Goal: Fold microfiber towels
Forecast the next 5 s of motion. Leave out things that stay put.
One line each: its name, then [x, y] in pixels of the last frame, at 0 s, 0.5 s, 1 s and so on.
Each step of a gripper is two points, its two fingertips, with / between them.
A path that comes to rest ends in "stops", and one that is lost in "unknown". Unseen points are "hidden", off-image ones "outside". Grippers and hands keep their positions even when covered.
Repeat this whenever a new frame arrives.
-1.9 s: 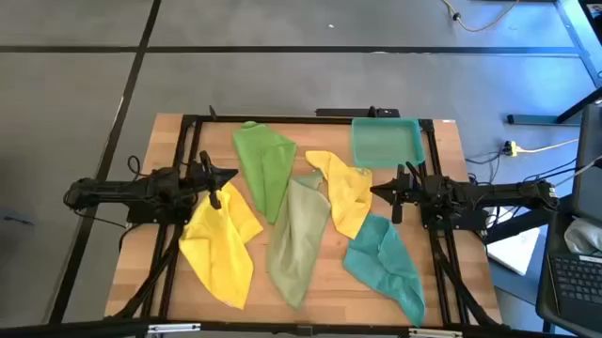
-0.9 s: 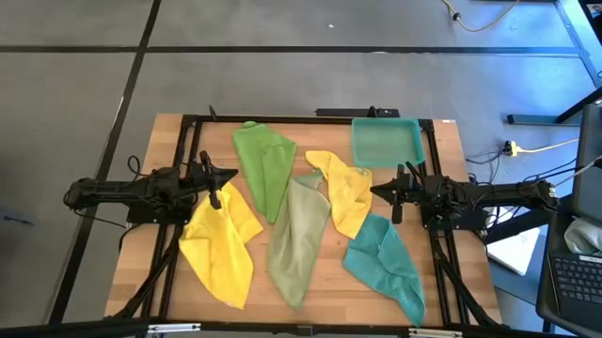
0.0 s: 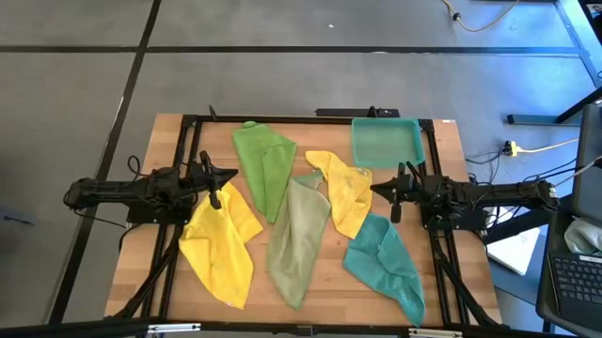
robot's left gripper: [239, 172]/[239, 172] [239, 172]/[239, 172] [238, 170]/[238, 170] [232, 155]/[232, 155] [271, 156]/[271, 156] [285, 154]/[285, 154] [284, 169]/[284, 169] [281, 176]/[281, 176] [278, 176]/[278, 176] [276, 184]/[276, 184] [275, 186]/[275, 186]
robot's right gripper: [370, 186]/[371, 185] [371, 183]/[371, 182] [378, 162]/[379, 160] [345, 163]/[346, 162] [322, 162]/[322, 161] [342, 195]/[345, 189] [365, 221]/[371, 213] [374, 236]/[381, 229] [330, 208]/[337, 202] [310, 193]/[316, 186] [313, 204]/[318, 198]

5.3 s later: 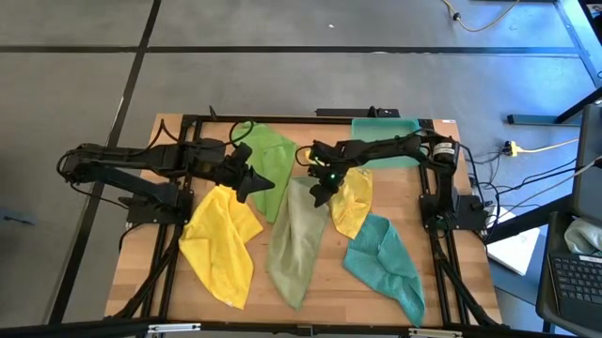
sage green microfiber towel: [297, 236] [297, 236] [297, 236] [301, 236] [306, 238] [307, 238] stops
robot's left gripper: [275, 186]/[275, 186] [275, 185]/[275, 185] [275, 185]/[275, 185] [274, 187]/[274, 187] [273, 186]/[273, 186] [285, 201]/[285, 201] [297, 247]/[297, 250] [299, 282]/[299, 284] [293, 315]/[291, 325] [288, 309]/[283, 320] [291, 303]/[285, 314]
robot's right gripper: [316, 208]/[319, 204] [318, 208]/[320, 206] [319, 210]/[321, 207] [330, 216]/[330, 216] [360, 233]/[360, 233] [346, 222]/[346, 222] [346, 223]/[346, 223] [350, 225]/[350, 225] [350, 227]/[350, 227] [352, 233]/[352, 233] [351, 233]/[351, 232]

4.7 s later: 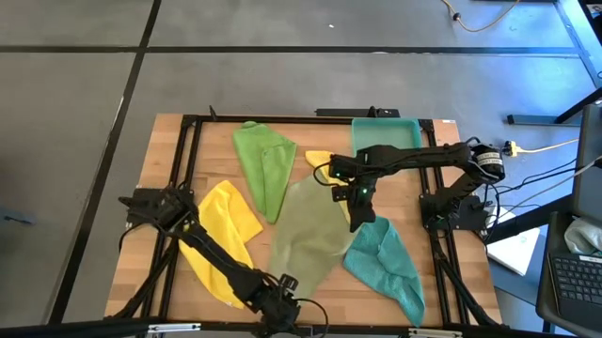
sage green microfiber towel: [310, 240] [310, 240] [310, 240] [313, 235] [309, 225] [294, 203] [280, 175] [296, 213] [297, 227] [294, 234] [295, 235]
robot's left gripper: [288, 309]/[282, 320] [291, 302]/[287, 312] [286, 312]/[286, 312] [280, 294]/[280, 294] [285, 245]/[285, 245] [262, 184]/[262, 184] [229, 161]/[229, 161] [238, 211]/[238, 211] [250, 290]/[250, 290] [238, 278]/[238, 278] [239, 252]/[239, 252]
robot's right gripper: [352, 233]/[351, 232] [351, 233]/[351, 232] [352, 233]/[352, 233] [356, 233]/[356, 232] [343, 199]/[343, 199] [332, 164]/[332, 164] [322, 156]/[321, 156] [357, 220]/[357, 220] [377, 256]/[377, 256] [351, 235]/[351, 234] [344, 208]/[344, 207]

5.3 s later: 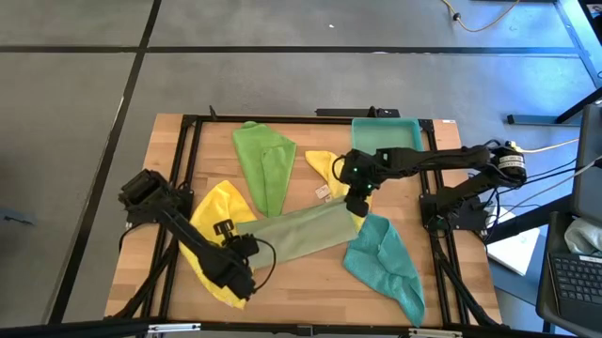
robot's left gripper: [241, 242]/[241, 242] [239, 239]/[239, 239] [236, 230]/[237, 233] [237, 225]/[238, 228] [236, 224]/[238, 228] [239, 221]/[241, 225] [264, 229]/[264, 234] [265, 232]/[265, 236] [251, 220]/[251, 223] [252, 232]/[251, 237] [250, 232]/[249, 241]
robot's right gripper: [345, 201]/[345, 200] [344, 204]/[344, 200] [344, 207]/[346, 200] [353, 214]/[354, 206] [347, 216]/[347, 208] [349, 227]/[345, 219] [343, 220]/[340, 213] [345, 222]/[342, 215] [346, 224]/[345, 217] [340, 224]/[339, 216] [340, 224]/[339, 216]

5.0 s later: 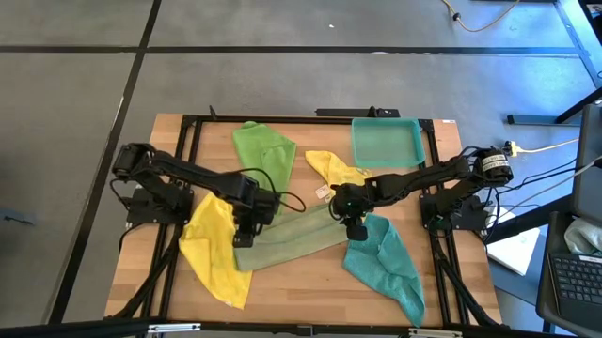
robot's left gripper: [250, 232]/[249, 241] [250, 235]/[249, 236] [247, 224]/[247, 224] [246, 219]/[246, 219] [245, 218]/[245, 218] [245, 214]/[245, 214] [237, 216]/[238, 220] [243, 234]/[247, 236] [236, 253]/[239, 254] [233, 257]/[236, 258] [235, 264]/[238, 265]
robot's right gripper: [340, 224]/[339, 216] [335, 224]/[334, 216] [334, 224]/[332, 216] [336, 224]/[334, 216] [335, 216]/[334, 212] [327, 198]/[327, 197] [349, 213]/[351, 203] [358, 233]/[362, 229] [352, 231]/[358, 225] [350, 233]/[354, 229] [351, 235]/[354, 232]

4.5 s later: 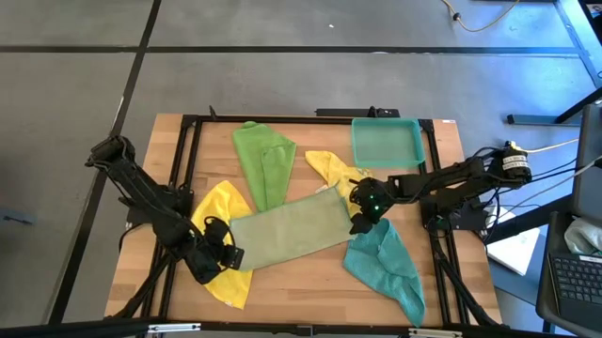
robot's left gripper: [233, 257]/[236, 258] [235, 264]/[238, 265] [228, 272]/[232, 273] [234, 268]/[238, 269] [237, 260]/[245, 262] [244, 263]/[251, 264] [246, 267]/[253, 269] [239, 277]/[243, 280] [243, 274]/[245, 275] [244, 261]/[251, 262] [250, 269]/[257, 270]
robot's right gripper: [350, 233]/[354, 229] [351, 235]/[354, 232] [347, 240]/[350, 237] [346, 237]/[349, 234] [349, 243]/[352, 240] [348, 242]/[351, 239] [350, 242]/[351, 241] [357, 241]/[357, 241] stops

